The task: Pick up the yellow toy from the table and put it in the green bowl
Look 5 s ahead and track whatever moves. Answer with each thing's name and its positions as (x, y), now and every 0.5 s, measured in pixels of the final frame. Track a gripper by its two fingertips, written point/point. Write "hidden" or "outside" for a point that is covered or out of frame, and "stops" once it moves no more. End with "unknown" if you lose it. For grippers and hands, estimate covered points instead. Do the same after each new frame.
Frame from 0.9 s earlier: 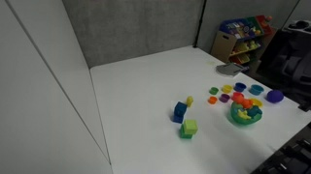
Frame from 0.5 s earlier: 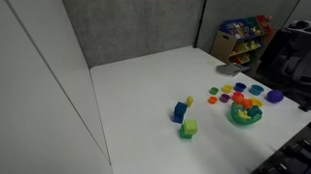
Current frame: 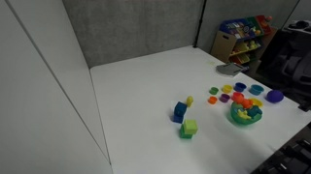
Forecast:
gripper: outside outside (293, 79)/(278, 87) (263, 79)/(247, 85) (239, 82)/(224, 87) (221, 86)/(207, 91) (220, 88)/(206, 93) (214, 94)/(201, 98) (206, 95)/(193, 99) (200, 97)/(188, 101) (198, 97)/(186, 102)

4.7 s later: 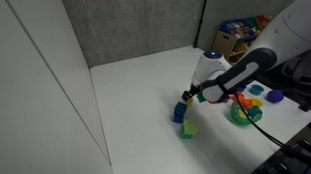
yellow toy: (190, 101) (191, 98) (193, 94) (195, 91) (204, 83) (215, 82) (229, 88) (243, 99) (246, 103) stops
gripper: (198, 97)/(186, 101) (197, 99)/(187, 102) (195, 98)/(190, 100) (199, 89)/(194, 91) (208, 81)/(202, 82) (220, 79)/(214, 80) (236, 85)/(229, 86) (249, 97)/(242, 98) (251, 101)/(244, 103) (255, 97)/(242, 100) (259, 87)/(242, 90)

